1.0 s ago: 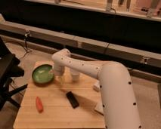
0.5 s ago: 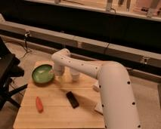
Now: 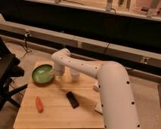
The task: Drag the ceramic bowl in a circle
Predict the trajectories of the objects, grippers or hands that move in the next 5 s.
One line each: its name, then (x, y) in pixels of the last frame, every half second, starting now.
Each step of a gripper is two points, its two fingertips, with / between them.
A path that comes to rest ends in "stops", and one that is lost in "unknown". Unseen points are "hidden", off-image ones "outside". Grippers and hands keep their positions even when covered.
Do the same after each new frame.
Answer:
green ceramic bowl: (43, 74) (43, 74) (43, 74) (43, 74) (43, 74) (43, 75) (44, 77) (49, 77) (52, 73) (46, 72) (42, 78)
robot's right gripper: (63, 84)/(51, 75) (63, 84)/(51, 75) (59, 83)/(47, 76) (59, 83)/(48, 76) (54, 82)/(49, 79) (53, 81)/(52, 80) (54, 84)/(53, 83) (59, 84)/(59, 83) (61, 78)/(61, 78) (55, 78)/(54, 78) (51, 85)/(50, 85)

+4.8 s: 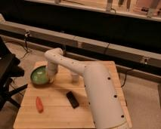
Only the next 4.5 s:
green ceramic bowl: (42, 75) (43, 81) (46, 79) (49, 77) (52, 77) (54, 77) (56, 77) (59, 77) (61, 77) (62, 77)
robot's right gripper: (51, 82)/(50, 81) (53, 88)/(52, 88) (56, 85)/(56, 84) (58, 84)/(57, 84) (60, 83)/(60, 83) (63, 84)/(62, 83) (65, 84)/(64, 83) (68, 84)/(67, 83) (70, 84)/(69, 83) (71, 84)/(70, 83)

